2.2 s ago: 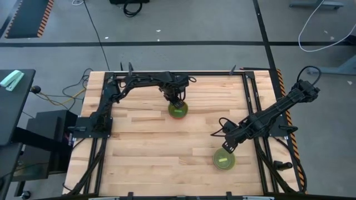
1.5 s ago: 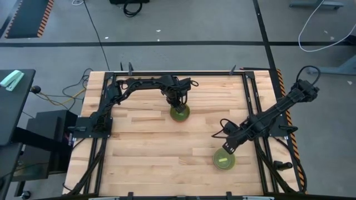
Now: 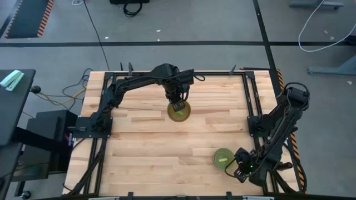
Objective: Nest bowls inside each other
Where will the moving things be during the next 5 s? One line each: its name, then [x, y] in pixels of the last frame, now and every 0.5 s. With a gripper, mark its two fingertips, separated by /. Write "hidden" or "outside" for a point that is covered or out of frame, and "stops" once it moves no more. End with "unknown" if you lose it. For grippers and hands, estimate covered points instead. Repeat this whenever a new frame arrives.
green bowl: [179, 111] [177, 114] [177, 115] [181, 116] [188, 120] [193, 126] [190, 123] stops
pink bowl: [179, 112] [177, 115] [177, 116] [181, 117] [188, 121] [193, 127] [190, 124] stops
pale green bowl: [224, 159] [215, 150] [201, 135] [195, 128] [195, 128] [194, 128] [190, 125] stops
robot's left gripper: [176, 103]/[176, 103] [174, 105]/[174, 106] [174, 107]/[174, 107] [176, 106]/[176, 107] [186, 113]/[186, 113] [191, 118]/[192, 118] [187, 116]/[187, 116] [186, 116]/[187, 118] [187, 112]/[189, 116] [186, 96]/[188, 100] [176, 82]/[178, 87]
robot's right gripper: [239, 169]/[239, 169] [223, 162]/[223, 162] [204, 143]/[204, 143] [200, 133]/[200, 133] [216, 119]/[216, 119] [219, 121]/[219, 121] [219, 121]/[219, 121] [219, 121]/[219, 121] [219, 121]/[219, 121] [218, 120]/[218, 119] [219, 118]/[219, 117]

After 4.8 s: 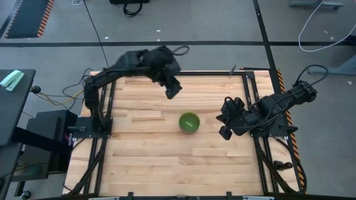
robot's left gripper: [180, 85]/[182, 89] [172, 82]/[173, 87] [157, 80]/[156, 86] [138, 91]/[136, 98] [131, 101]/[129, 107] [124, 106]/[121, 111] [130, 110]/[127, 115] [128, 111]/[124, 115] [122, 111]/[118, 116] [126, 113]/[124, 118] [128, 112]/[126, 117]
robot's right gripper: [217, 119]/[217, 118] [225, 111]/[225, 110] [239, 101]/[239, 100] [245, 97]/[245, 96] [244, 113]/[243, 113] [250, 121]/[249, 121] [257, 127]/[256, 127] [262, 129]/[261, 128] [262, 130]/[261, 129] [254, 140]/[253, 139] [238, 134]/[238, 133]

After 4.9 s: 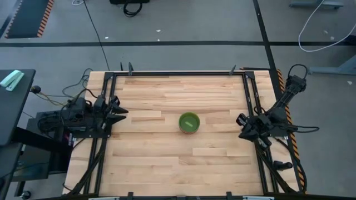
robot's left gripper: [128, 112]/[126, 117] [129, 111]/[127, 116] [127, 110]/[126, 115] [129, 110]/[127, 115] [131, 112]/[130, 117] [132, 112]/[132, 117] [132, 109]/[132, 114] [134, 106]/[133, 111] [136, 109]/[136, 114] [139, 111]/[139, 116] [139, 111]/[139, 116]
robot's right gripper: [240, 137]/[239, 136] [233, 116]/[233, 116] [232, 104]/[231, 104] [227, 100]/[227, 100] [223, 100]/[223, 99] [220, 103]/[220, 103] stops

